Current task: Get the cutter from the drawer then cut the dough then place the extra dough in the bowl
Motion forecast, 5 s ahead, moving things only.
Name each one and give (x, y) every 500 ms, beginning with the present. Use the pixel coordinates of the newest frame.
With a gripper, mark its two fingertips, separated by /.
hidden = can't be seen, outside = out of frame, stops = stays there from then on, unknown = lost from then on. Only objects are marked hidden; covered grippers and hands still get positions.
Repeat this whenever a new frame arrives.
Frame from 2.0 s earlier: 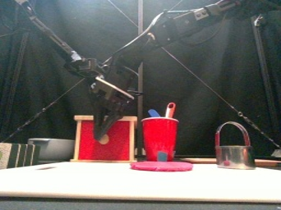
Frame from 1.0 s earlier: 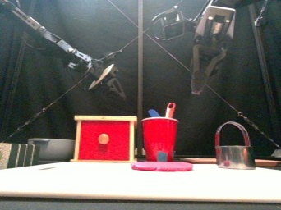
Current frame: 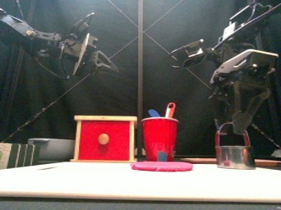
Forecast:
round metal cutter with handle: (235, 150) (220, 135) (178, 122) (159, 139) (163, 142) (160, 141) (161, 144) stops
robot's left gripper: (110, 68)/(113, 64) (106, 73)/(108, 69) (95, 84)/(96, 80) (88, 85)/(90, 81) (86, 87)/(88, 83) (86, 87)/(88, 83) (85, 88)/(87, 84) (85, 89)/(87, 85) (97, 69)/(97, 64) (113, 78)/(114, 63) (127, 86)/(129, 71)
robot's right gripper: (240, 123)/(222, 126) (236, 125)/(231, 126) (179, 100)/(178, 104) (161, 113)/(161, 115) (164, 116)/(164, 118) (162, 117)/(161, 119) (159, 118)/(159, 120) (153, 108)/(154, 115) (155, 55)/(152, 72) (172, 62)/(164, 81) (175, 80)/(170, 96)

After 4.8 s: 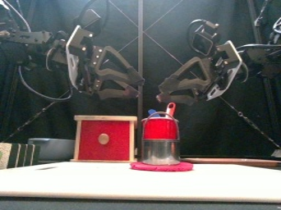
robot's left gripper: (124, 85)/(127, 70) (128, 93)/(131, 78) (125, 111)/(128, 101) (131, 116)/(134, 109) (133, 122)/(135, 117) (136, 120)/(137, 114) (136, 123)/(136, 119) (132, 131)/(131, 128) (129, 142)/(126, 141) (130, 148)/(129, 148) (128, 153)/(127, 153)
robot's right gripper: (168, 81)/(164, 96) (180, 80)/(173, 98) (177, 103)/(173, 117) (179, 113)/(173, 124) (178, 117)/(174, 128) (173, 122)/(170, 133) (171, 126)/(169, 130) (175, 131)/(173, 135) (186, 146)/(183, 149) (188, 152)/(185, 154) (187, 155)/(184, 157)

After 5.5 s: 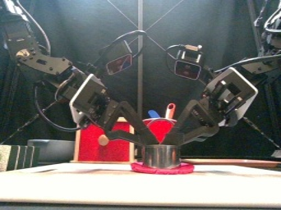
round metal cutter with handle: (162, 148) (168, 148) (172, 147) (167, 145) (162, 144) (160, 145) (158, 147) (156, 147) (155, 148) stops
flat pink dough: (162, 168) (169, 169) (173, 169) (170, 165) (167, 163) (163, 165) (159, 166) (157, 167) (155, 168) stops
robot's left gripper: (123, 163)/(120, 164) (127, 163)/(125, 163) (124, 164)/(121, 164) (122, 156)/(122, 155) (120, 154)/(120, 154) (117, 147)/(115, 147) (117, 152)/(114, 152) (115, 158)/(111, 159) (113, 160)/(107, 161) (112, 161)/(107, 162) (111, 163)/(105, 165)
robot's right gripper: (188, 157)/(185, 159) (188, 163)/(185, 164) (192, 164)/(188, 165) (186, 155)/(183, 156) (187, 143)/(182, 145) (195, 144)/(187, 147) (198, 153)/(191, 155) (198, 157)/(192, 158) (197, 166)/(192, 166) (198, 168)/(192, 168) (200, 171)/(194, 171)

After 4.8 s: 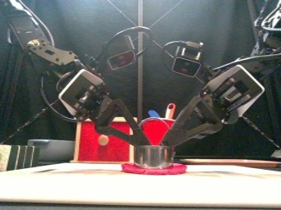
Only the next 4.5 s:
round metal cutter with handle: (154, 148) (154, 148) (154, 148) (154, 147) (155, 147) (160, 146) (163, 146) stops
flat pink dough: (154, 168) (154, 168) (154, 168) (154, 167) (155, 166) (160, 166) (164, 166) stops
robot's left gripper: (112, 162)/(106, 164) (111, 163)/(105, 165) (111, 163)/(105, 165) (117, 157)/(112, 159) (127, 142)/(122, 142) (129, 130)/(125, 129) (130, 114)/(127, 110) (118, 119)/(117, 117) (122, 142)/(122, 143) (120, 150)/(119, 153)
robot's right gripper: (199, 170)/(194, 170) (200, 172)/(195, 172) (200, 172)/(195, 172) (197, 169)/(191, 168) (190, 154)/(184, 154) (188, 140)/(180, 142) (188, 127)/(174, 133) (178, 117)/(167, 124) (174, 107)/(165, 119) (172, 113)/(163, 125)

